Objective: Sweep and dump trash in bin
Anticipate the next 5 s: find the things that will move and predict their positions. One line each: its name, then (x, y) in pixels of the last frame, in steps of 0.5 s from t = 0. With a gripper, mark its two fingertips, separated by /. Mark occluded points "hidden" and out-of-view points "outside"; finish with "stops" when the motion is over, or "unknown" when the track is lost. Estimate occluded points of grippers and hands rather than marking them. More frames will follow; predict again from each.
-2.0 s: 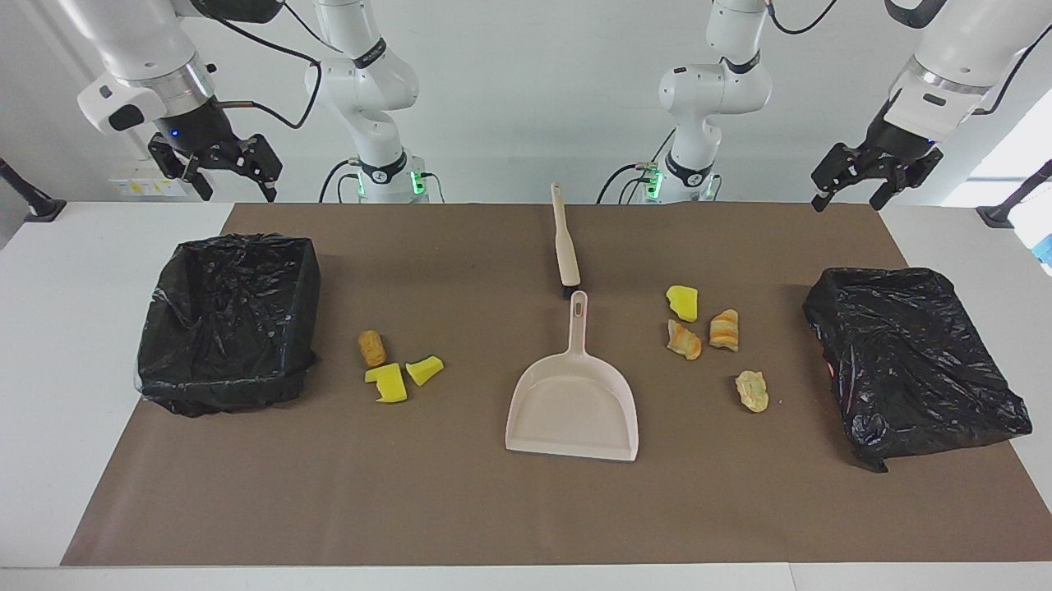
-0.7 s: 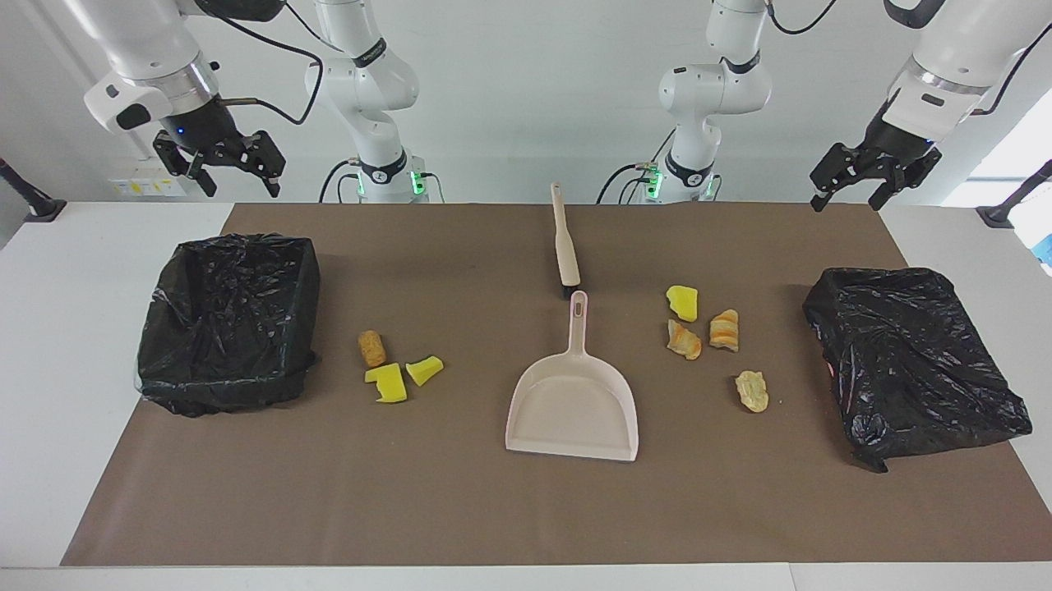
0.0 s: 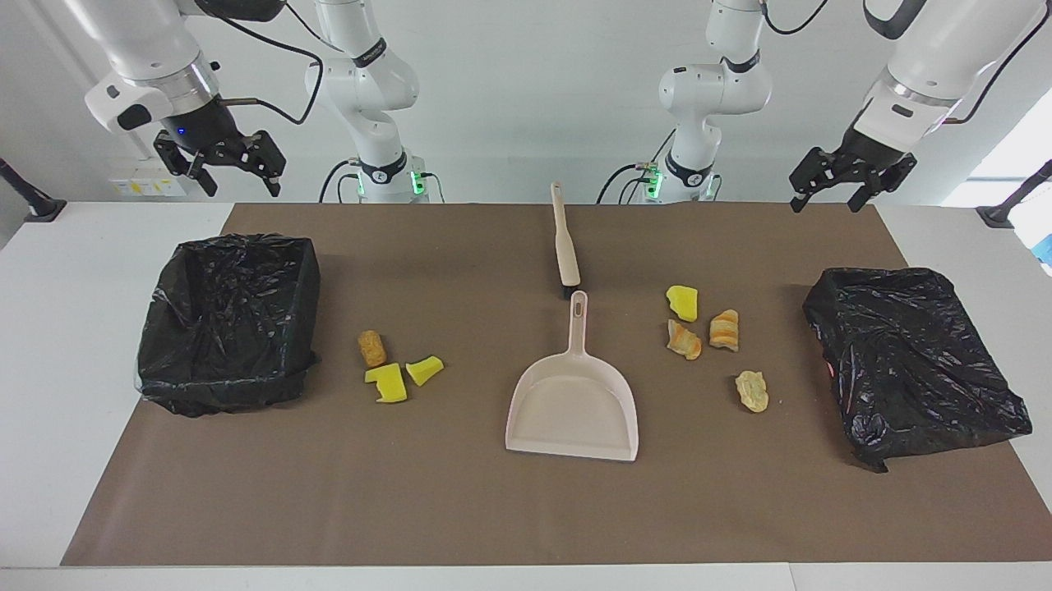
beige hand brush: (565, 245) (565, 245) (565, 245) (565, 245) (565, 245) (566, 245) (576, 246) (647, 241) (729, 252) (763, 260) (768, 261)
robot's left gripper: (802, 208)/(855, 207) (707, 195)/(759, 195) (603, 193)/(650, 192) (545, 201)/(585, 202) (538, 211)/(576, 211) (544, 217)/(573, 216) (559, 222)/(569, 222) (619, 214)/(630, 214) (718, 212)/(730, 212) (742, 218)/(754, 218) (746, 219)/(758, 218)
robot's right gripper: (215, 192)/(274, 193) (216, 191)/(275, 192) (216, 192)/(275, 192) (231, 209)/(291, 202) (298, 258)/(355, 251) (330, 275)/(385, 268) (331, 275)/(386, 268) (366, 288)/(419, 286) (461, 312)/(511, 312) (533, 317)/(580, 320) (547, 328)/(592, 329)

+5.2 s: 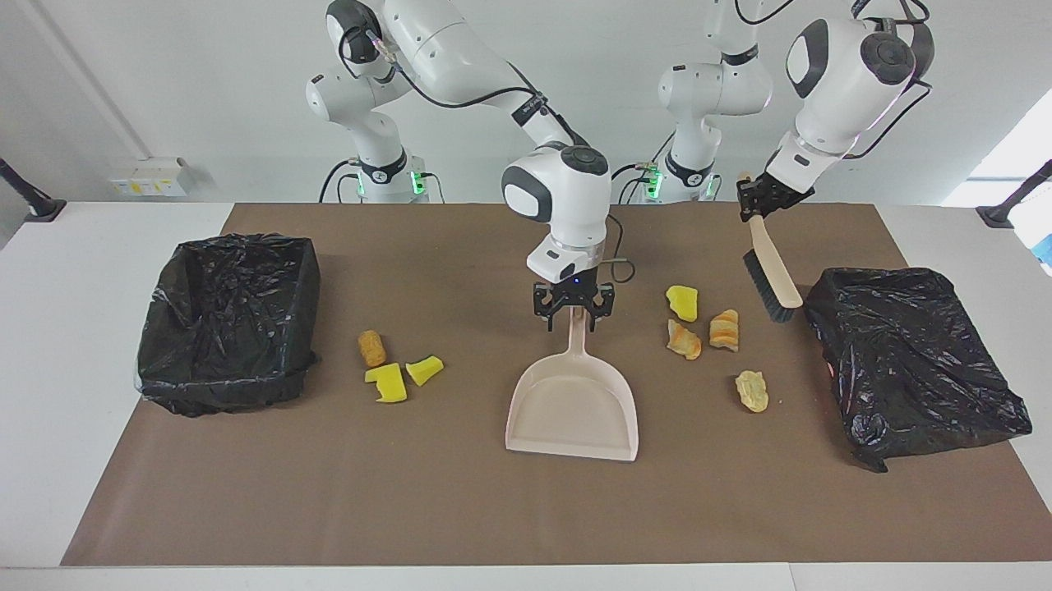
beige dustpan: (572, 394) (571, 393) (571, 384) (559, 362) (540, 349) (528, 341) (536, 341) stops
beige hand brush: (769, 261) (770, 261) (774, 276) (768, 303) (740, 304) (710, 303) (665, 304) (629, 301) (665, 277) (655, 274) (636, 294)
yellow sponge piece: (682, 302) (682, 302) (682, 302) (682, 302) (681, 301) (677, 300) (655, 296) (634, 292) (633, 292) (631, 293) (614, 300)
orange croissant piece: (684, 340) (684, 340) (684, 340) (684, 340) (678, 341) (670, 344) (650, 355) (633, 366) stops
striped bread roll piece: (725, 330) (725, 330) (725, 330) (725, 330) (710, 328) (689, 326) (652, 327) (618, 328) (618, 328) (618, 329) (612, 337)
robot's left gripper: (746, 219)/(758, 218) (746, 219)/(758, 219) (761, 237)/(773, 236) (747, 270)/(758, 268) (729, 275)/(740, 273) (691, 271)/(702, 269) (641, 276)/(652, 275) (605, 270)/(616, 269) (644, 247)/(654, 243) (622, 252)/(630, 246) (603, 272)/(611, 267)
robot's right gripper: (551, 329)/(589, 330) (562, 330)/(584, 330) (558, 327)/(573, 326) (512, 294)/(525, 288) (462, 314)/(469, 302) (465, 320)/(469, 308) (479, 327)/(482, 315) stops

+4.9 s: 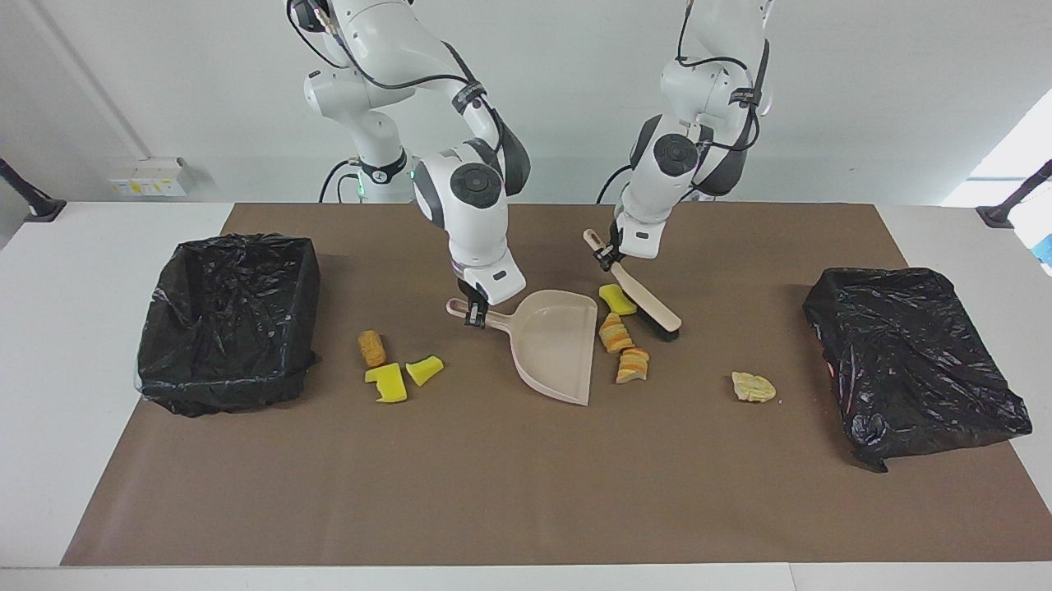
beige hand brush: (638, 291) (620, 323) (642, 315) (742, 328) (765, 354) (748, 362) (675, 351) (678, 339) (684, 337) (668, 341) (608, 319)
yellow sponge piece: (618, 299) (579, 315) (580, 315) (572, 307) (571, 308) (562, 316) (561, 325) (565, 327) (564, 326) (562, 323) (542, 319)
orange croissant piece: (633, 366) (618, 384) (620, 383) (620, 382) (620, 382) (620, 382) (620, 382) (620, 382) (617, 384) (612, 386) (583, 373)
striped bread roll piece: (615, 333) (585, 369) (588, 366) (595, 355) (596, 353) (593, 355) (592, 356) (594, 355) (593, 354) (589, 353) (557, 342)
pale bread piece: (753, 387) (753, 387) (753, 387) (753, 387) (752, 387) (739, 386) (670, 377) (653, 373) (650, 371) (641, 368) (583, 344)
robot's left gripper: (604, 270)/(612, 264) (592, 293)/(603, 291) (620, 280)/(631, 278) (722, 288)/(734, 287) (746, 317)/(759, 317) (736, 325)/(749, 325) (660, 313)/(673, 313) (672, 294)/(685, 294) (701, 307)/(712, 307) (654, 304)/(665, 305) (598, 285)/(609, 286)
robot's right gripper: (479, 327)/(482, 315) (480, 328)/(482, 315) (481, 330)/(484, 317) (480, 338)/(479, 325) (480, 338)/(479, 325) (469, 346)/(468, 333) (469, 361)/(468, 348) (474, 361)/(473, 348) (474, 362)/(473, 349) (469, 358)/(468, 345) (471, 350)/(469, 337)

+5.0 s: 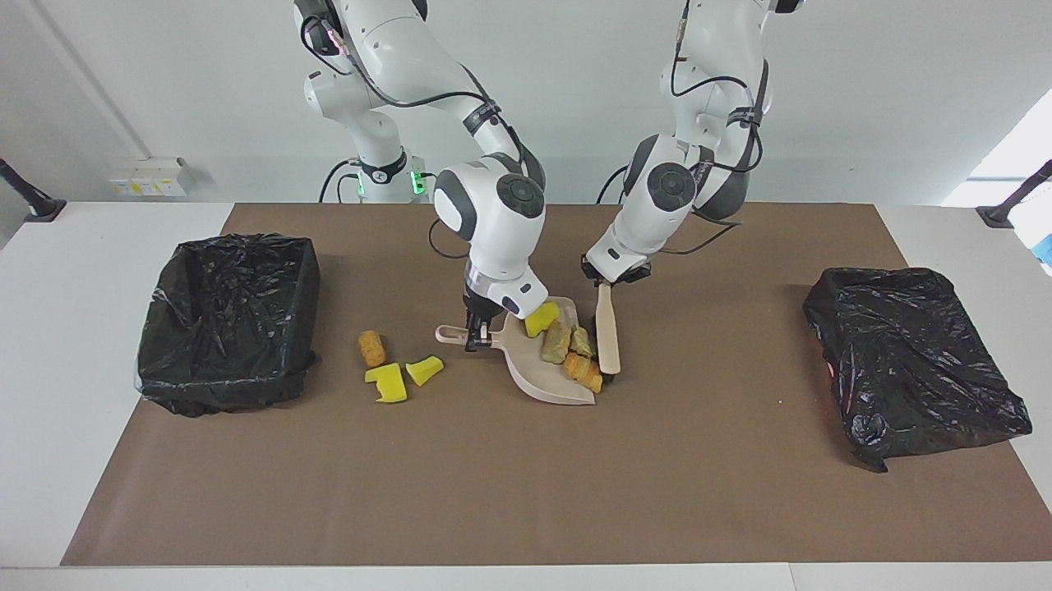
beige dustpan: (534, 348) (537, 349) (552, 352) (548, 347) (517, 336) (398, 319) (280, 302) (176, 285) (162, 269) (152, 254) (241, 284)
beige hand brush: (605, 318) (589, 309) (611, 308) (653, 303) (664, 286) (613, 261) (548, 260) (529, 268) stops
yellow sponge piece: (541, 318) (540, 317) (555, 319) (552, 312) (524, 301) (420, 278) (306, 264) (210, 255) (233, 261) (253, 266) hidden
orange croissant piece: (582, 373) (566, 368) (577, 368) (576, 362) (546, 353) (432, 338) (316, 324) (215, 312) (230, 316) (243, 318) hidden
striped bread roll piece: (556, 341) (541, 339) (552, 342) (548, 335) (518, 326) (405, 306) (291, 291) (200, 281) (239, 295) (274, 309) hidden
pale bread piece: (580, 343) (564, 333) (579, 340) (578, 332) (548, 321) (441, 303) (328, 289) (231, 281) (239, 283) (247, 286) hidden
robot's left gripper: (597, 285)/(608, 286) (578, 275)/(589, 276) (594, 275)/(605, 274) (634, 264)/(646, 263) (641, 224)/(653, 223) (563, 218)/(575, 218) (518, 234)/(529, 234) (514, 240)/(525, 239) (510, 241)/(534, 240) (544, 257)/(584, 251) (634, 279)/(676, 273)
robot's right gripper: (470, 350)/(469, 337) (473, 353)/(472, 340) (488, 358)/(487, 345) (478, 351)/(477, 338) (388, 327)/(391, 313) (271, 310)/(275, 295) (133, 287)/(139, 272) (87, 266)/(93, 252) (64, 243)/(70, 228) (37, 215)/(43, 201) (141, 246)/(151, 233)

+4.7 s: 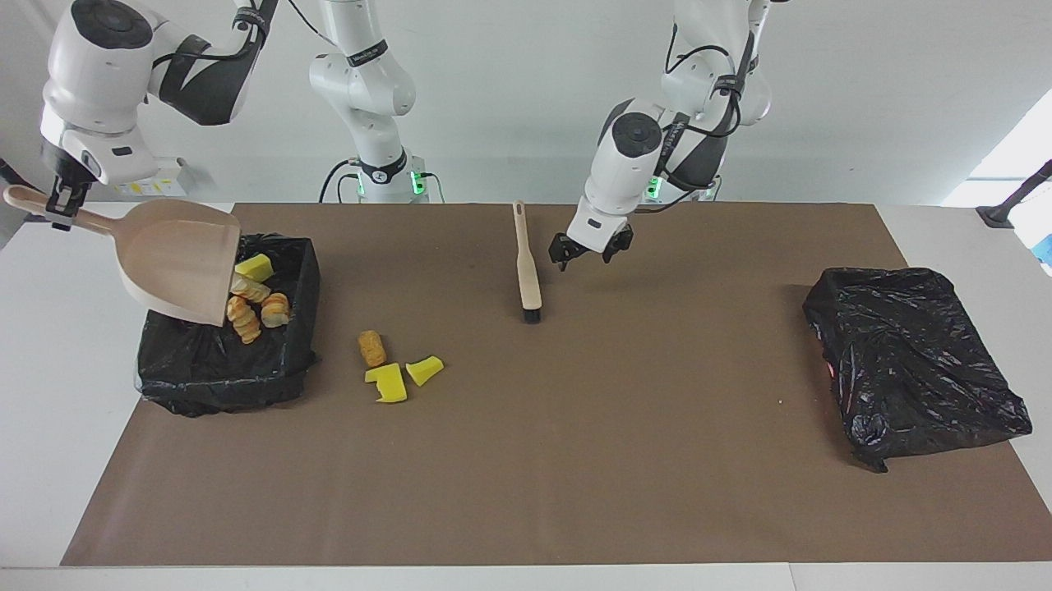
beige dustpan: (159, 253) (281, 299) (321, 334) (428, 374) (501, 399) (517, 405) stops
robot's left gripper: (566, 270)/(607, 263) (664, 274)/(707, 271) (733, 256)/(778, 260) (778, 205)/(828, 210) (789, 193)/(839, 198) (789, 194)/(840, 199) (810, 206)/(865, 207) (813, 220)/(868, 218) (739, 245)/(793, 244) (615, 253)/(668, 255) (519, 294)/(567, 295)
robot's right gripper: (66, 229)/(72, 215) (183, 254)/(195, 243) (297, 284)/(313, 278) (409, 306)/(425, 303) (493, 327)/(508, 327) (494, 343)/(535, 345) (387, 331)/(442, 326) (275, 314)/(337, 302) (213, 245)/(279, 244) (218, 216)/(280, 215) (222, 216)/(283, 214)

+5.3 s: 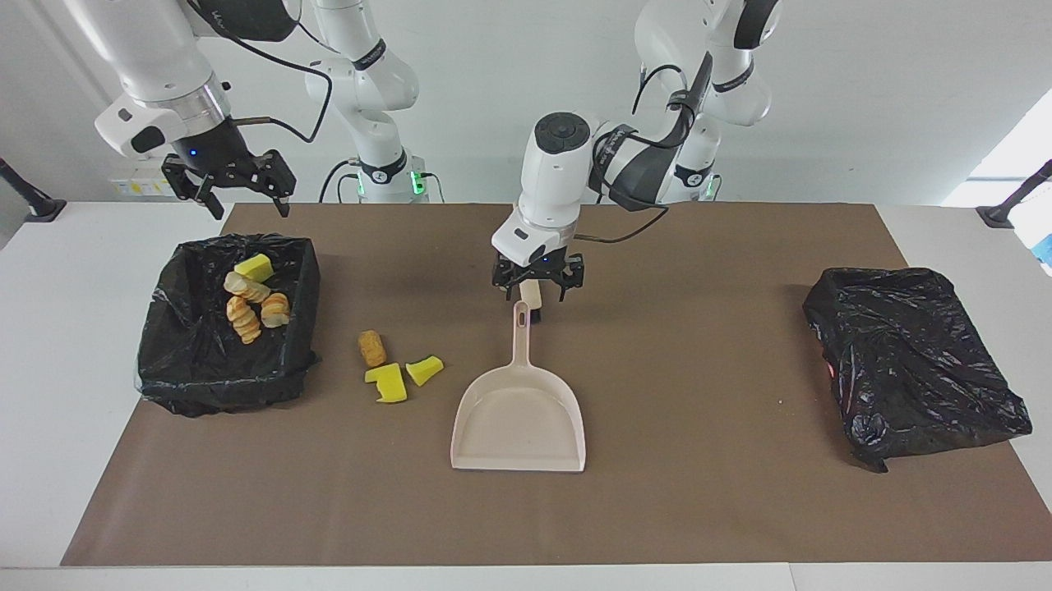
beige dustpan: (518, 405) (518, 405) (518, 405) (518, 405) (518, 405) (518, 405) (518, 405) (524, 405) (536, 405) (577, 392) (685, 333)
robot's left gripper: (505, 304)/(553, 305) (492, 321)/(538, 322) (495, 324)/(536, 325) (496, 326)/(535, 327) (498, 328)/(532, 328) (497, 330)/(530, 331) (499, 332)/(531, 332) (515, 333)/(531, 333) (568, 314)/(584, 316) (666, 296)/(683, 303) (747, 261)/(761, 272)
robot's right gripper: (224, 216)/(285, 213) (224, 216)/(285, 213) (224, 216)/(285, 213) (224, 216)/(285, 213) (224, 216)/(285, 213) (224, 216)/(285, 213) (224, 216)/(285, 213) (224, 216)/(285, 214) (269, 233)/(326, 227) (378, 230)/(429, 214) (452, 229)/(499, 217)

